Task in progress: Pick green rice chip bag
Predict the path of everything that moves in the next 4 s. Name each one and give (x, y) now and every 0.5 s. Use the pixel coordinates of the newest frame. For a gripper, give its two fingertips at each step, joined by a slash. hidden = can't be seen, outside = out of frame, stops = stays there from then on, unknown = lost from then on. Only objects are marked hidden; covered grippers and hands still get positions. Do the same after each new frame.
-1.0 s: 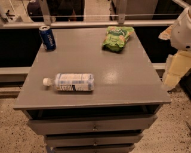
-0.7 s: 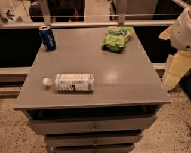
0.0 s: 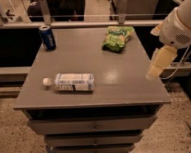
green rice chip bag: (117, 39) (117, 39) (117, 39) (117, 39) (117, 39) (117, 38) (116, 38) (115, 35) (113, 27)
robot gripper: (150, 79)/(151, 32) (130, 63)/(141, 26) (114, 52)/(131, 24) (108, 49)/(125, 24) (106, 48)/(124, 26) (105, 48)/(120, 31) (106, 46)/(114, 35) (108, 41)/(111, 35) (107, 33)/(111, 26)

